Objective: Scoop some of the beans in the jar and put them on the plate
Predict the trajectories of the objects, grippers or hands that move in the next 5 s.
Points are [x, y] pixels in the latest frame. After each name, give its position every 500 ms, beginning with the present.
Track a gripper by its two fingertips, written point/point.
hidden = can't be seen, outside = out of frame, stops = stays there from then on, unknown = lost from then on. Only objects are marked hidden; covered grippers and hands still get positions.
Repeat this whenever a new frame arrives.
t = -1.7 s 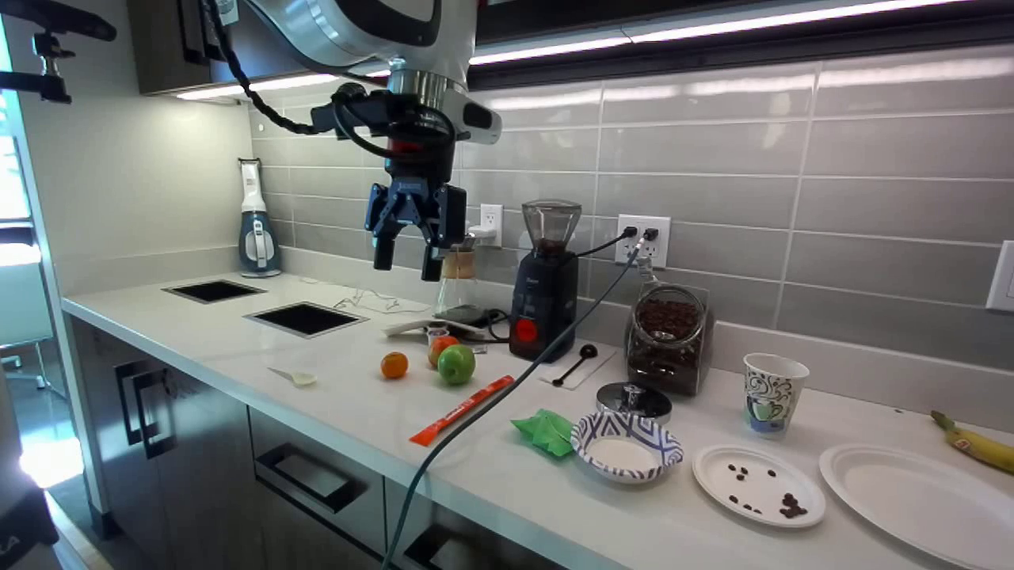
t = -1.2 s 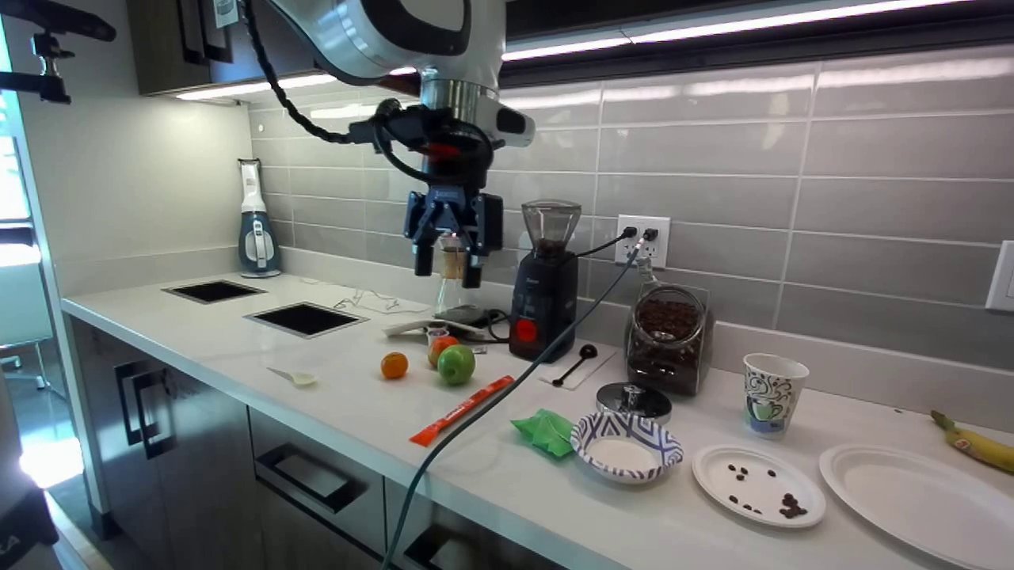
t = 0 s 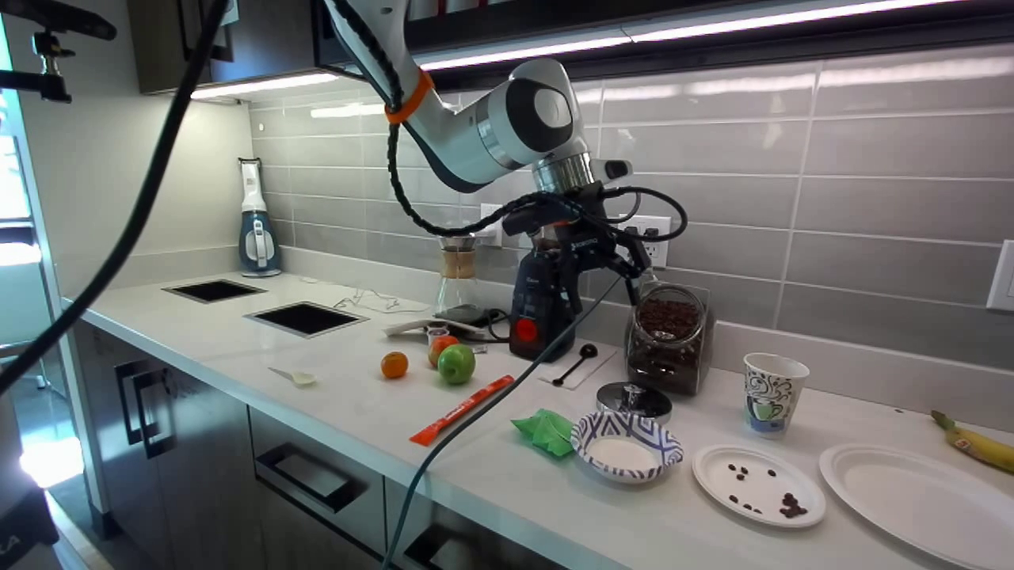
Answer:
gripper: [635, 304]/[581, 313] [654, 300]/[608, 327] [669, 301]/[631, 335] [674, 319]/[637, 351] [677, 322]/[648, 348] [672, 334]/[660, 345] [667, 339]/[666, 340] [670, 331]/[669, 333] [673, 320]/[672, 322] [668, 328]/[667, 329] [669, 333]/[668, 334]

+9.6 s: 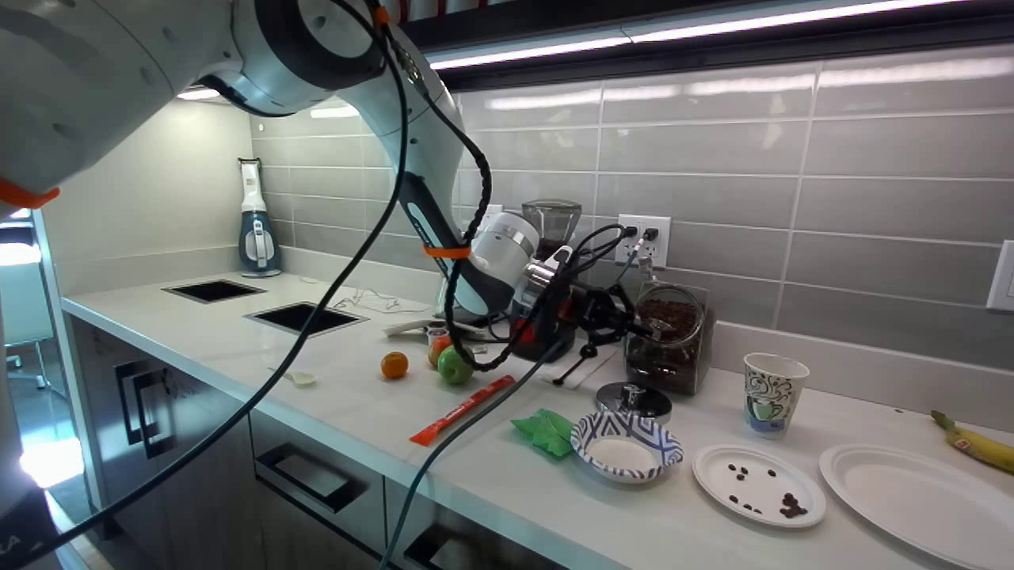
metal scoop: [665, 334] [661, 327] [650, 334] [636, 348] [616, 370] [607, 392] [608, 402] [608, 407] [610, 413] stops
small portion of coffee beans: [672, 329] [667, 323] [657, 331] [646, 345] [627, 367] [617, 389] [617, 400] [616, 404] [618, 409] [619, 414] [619, 420]
gripper: [651, 331]/[651, 332] [652, 325]/[652, 326] [645, 322]/[644, 324] [623, 340]/[622, 342] [585, 371]/[585, 373] [577, 390]/[576, 391] [583, 399]/[581, 400] [586, 404]/[585, 405] [590, 412]/[588, 412] stops

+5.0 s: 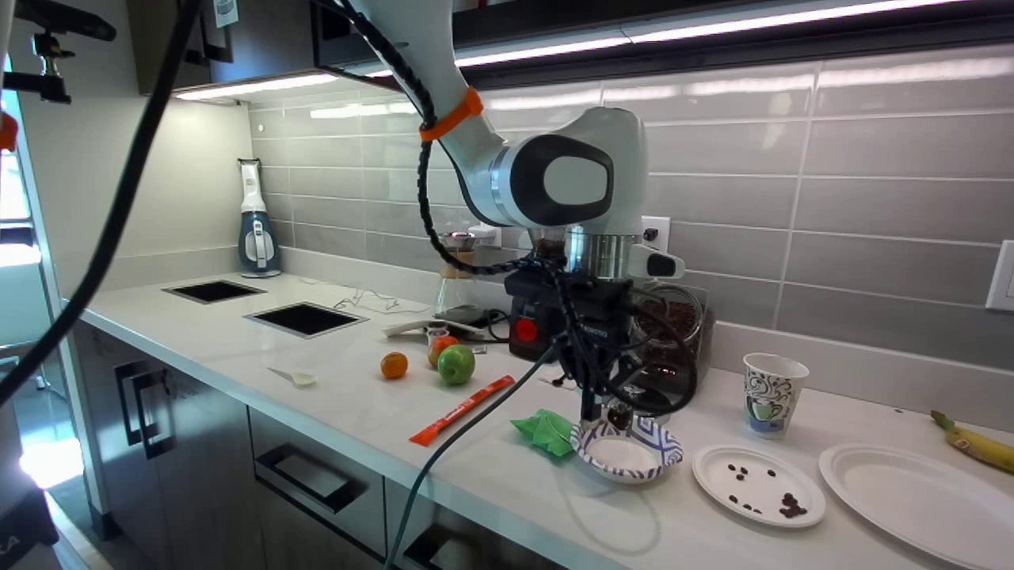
metal scoop: [610, 416] [610, 415] [605, 412] [604, 410] [613, 398] [631, 374] [652, 345] [672, 318] stops
small portion of coffee beans: [619, 420] [624, 459] stops
gripper: [592, 419]/[590, 418] [593, 420]/[592, 418] [582, 417]/[580, 416] [582, 415]/[581, 413] [597, 404]/[595, 403] [609, 350]/[607, 350] [647, 321]/[645, 322] [667, 304]/[666, 306] [669, 303]/[668, 305] [666, 303]/[665, 304] [668, 313]/[667, 315]

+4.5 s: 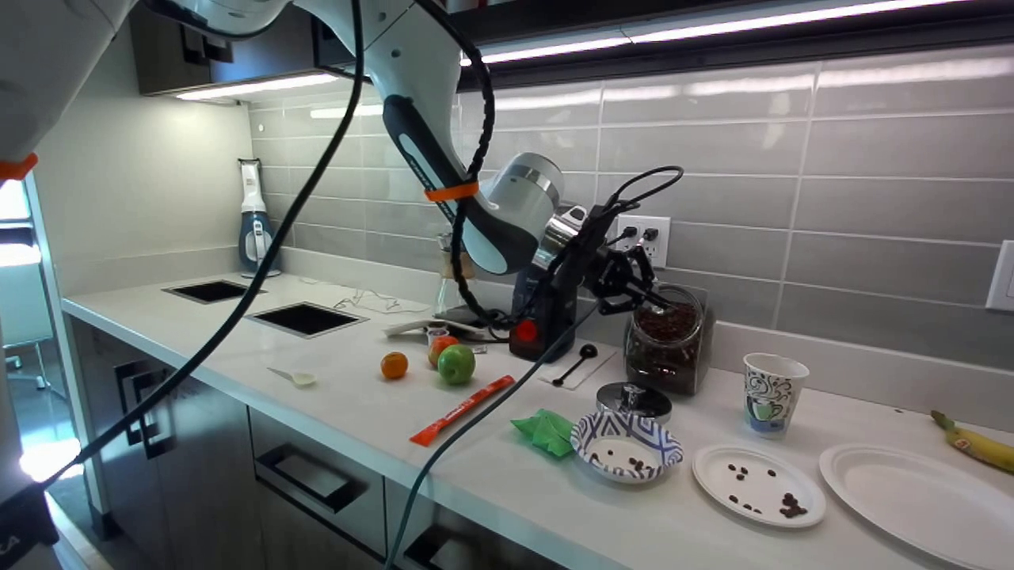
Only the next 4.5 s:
metal scoop: [672, 317] [671, 323] [670, 330] [669, 336] stops
gripper: [667, 303]/[666, 304] [668, 313]/[667, 314] [670, 322]/[669, 324] [669, 334]/[668, 336] [668, 334]/[667, 335] [671, 325]/[665, 339] [676, 306]/[661, 346] [675, 317]/[651, 361] [696, 313]/[654, 349] [702, 306]/[647, 328]

